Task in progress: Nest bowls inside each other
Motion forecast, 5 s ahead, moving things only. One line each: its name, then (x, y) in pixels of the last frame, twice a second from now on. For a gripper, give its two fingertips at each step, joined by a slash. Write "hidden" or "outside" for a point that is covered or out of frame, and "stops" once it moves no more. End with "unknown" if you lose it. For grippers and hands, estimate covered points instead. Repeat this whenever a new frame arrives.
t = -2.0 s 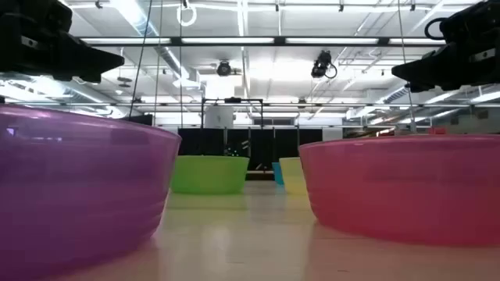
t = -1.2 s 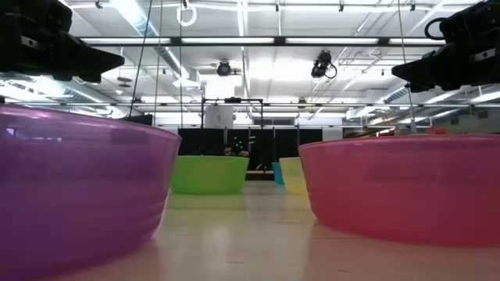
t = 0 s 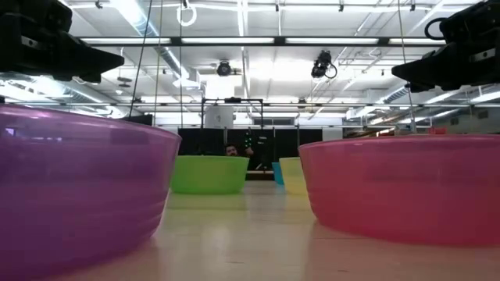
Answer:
blue bowl: (298, 173) (298, 173) (298, 173) (298, 173) (298, 173) (298, 173) (298, 173) (298, 173) (298, 173) (298, 173) (301, 139)
robot's left gripper: (123, 61)/(122, 60) (123, 61)/(121, 60) (123, 60)/(122, 59) (123, 49)/(123, 48) (132, 63)/(131, 63) (127, 68)/(127, 66) (132, 97)/(134, 95) (134, 110)/(136, 109) (134, 112)/(136, 110) (133, 114)/(134, 113) (130, 118)/(131, 117)
robot's right gripper: (392, 73)/(391, 74) (392, 73)/(391, 74) (392, 73)/(391, 74) (391, 67)/(390, 68) (379, 55)/(379, 57) (342, 79)/(346, 83) (310, 113)/(318, 116) (317, 157)/(325, 157) (317, 174)/(325, 174) (315, 175)/(317, 175) (313, 160)/(313, 160)

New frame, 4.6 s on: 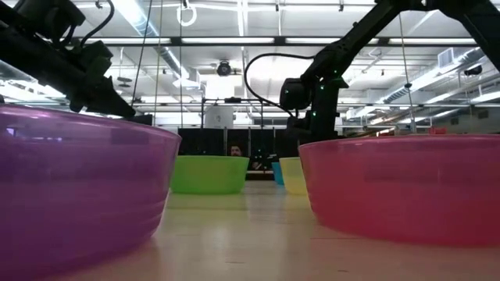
blue bowl: (298, 173) (302, 130) (307, 98) (316, 113) (316, 155) (318, 167) (318, 171) stops
robot's left gripper: (132, 115)/(134, 114) (130, 118)/(131, 117) (130, 118)/(131, 117) (130, 118)/(131, 118) (128, 121)/(129, 120) (128, 120)/(129, 120) (140, 119)/(142, 118) (170, 111)/(172, 110) (178, 139)/(181, 138) (190, 158)/(195, 156) (188, 164)/(194, 163)
robot's right gripper: (315, 175)/(315, 175) (312, 149)/(312, 149) (319, 98)/(319, 98) (330, 125)/(330, 125) (333, 154)/(333, 154) (332, 156)/(336, 156) (326, 140)/(332, 140) (321, 111)/(326, 113) (323, 104)/(328, 104) stops

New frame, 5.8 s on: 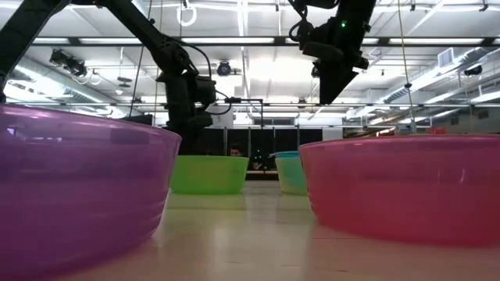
orange bowl: hidden hidden hidden (190, 151) (197, 131) (212, 112) (228, 101) (238, 98) (211, 129) (208, 152) (212, 160)
robot's left gripper: (183, 160)/(188, 160) (176, 172)/(181, 172) (178, 173)/(178, 173) (173, 164)/(174, 164) (183, 130)/(184, 130) (198, 121)/(198, 121) (210, 116)/(210, 116) (217, 116)/(217, 116) (190, 137)/(190, 137) (186, 153)/(186, 153) (190, 159)/(191, 159)
robot's right gripper: (323, 104)/(328, 103) (323, 104)/(328, 103) (323, 104)/(328, 103) (323, 104)/(328, 103) (343, 132)/(346, 130) (356, 124)/(358, 124) (371, 95)/(372, 98) (373, 98)/(374, 101) (376, 97)/(376, 100) (379, 93)/(379, 97) (382, 91)/(381, 96)

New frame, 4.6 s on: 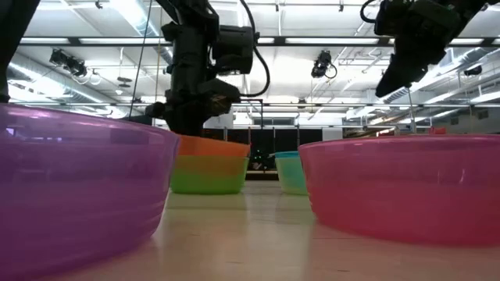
orange bowl: (208, 156) (213, 162) (213, 169) stops
robot's left gripper: (185, 156)/(185, 156) (188, 159)/(191, 158) (185, 147)/(193, 145) (177, 101)/(184, 97) (155, 85)/(161, 79) (149, 79)/(154, 74) (143, 86)/(148, 82) (135, 83)/(140, 79) (78, 94)/(82, 84) (66, 101)/(71, 90) (81, 105)/(87, 95)
robot's right gripper: (380, 92)/(379, 97) (382, 91)/(381, 96) (382, 91)/(381, 96) (383, 91)/(382, 96) (388, 88)/(386, 94) (391, 86)/(389, 92) (395, 82)/(392, 89) (399, 81)/(397, 89) (403, 82)/(399, 90) stops

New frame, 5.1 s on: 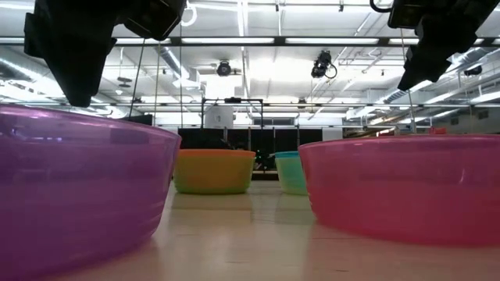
purple bowl: (62, 190) (62, 190) (62, 190) (74, 189) (88, 185) (113, 159) (192, 83) (219, 110) (209, 146) (211, 155) (214, 160)
robot's left gripper: (81, 105)/(87, 95) (46, 151)/(49, 143) (39, 200)/(41, 199) (65, 203)/(65, 203) (97, 198)/(97, 198) (124, 171)/(124, 171) (184, 111)/(184, 111) (199, 126)/(199, 126) (188, 152)/(188, 152) (191, 157)/(195, 156) (192, 155)/(198, 153)

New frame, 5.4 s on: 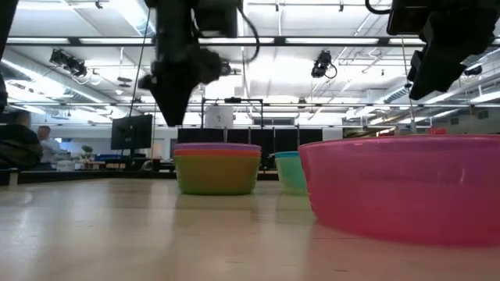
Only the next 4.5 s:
pink bowl: (414, 188) (411, 188) (408, 189) (405, 189) (405, 189) (405, 189) (417, 186) (434, 180) (409, 144) (325, 116)
robot's left gripper: (171, 126)/(176, 125) (140, 107)/(143, 105) (117, 90)/(119, 88) (114, 81)/(115, 78) (116, 80)/(118, 77) (118, 79)/(120, 76) (119, 79)/(121, 76) (120, 79)/(122, 76) (127, 77)/(128, 75) (128, 77)/(130, 76)
robot's right gripper: (420, 89)/(415, 100) (417, 97)/(411, 109) (430, 134)/(421, 141) (430, 151)/(422, 157) (424, 136)/(416, 145) (419, 156)/(412, 162) (417, 170)/(410, 174) (393, 173)/(392, 174) (375, 132)/(375, 132) (314, 103)/(314, 103)

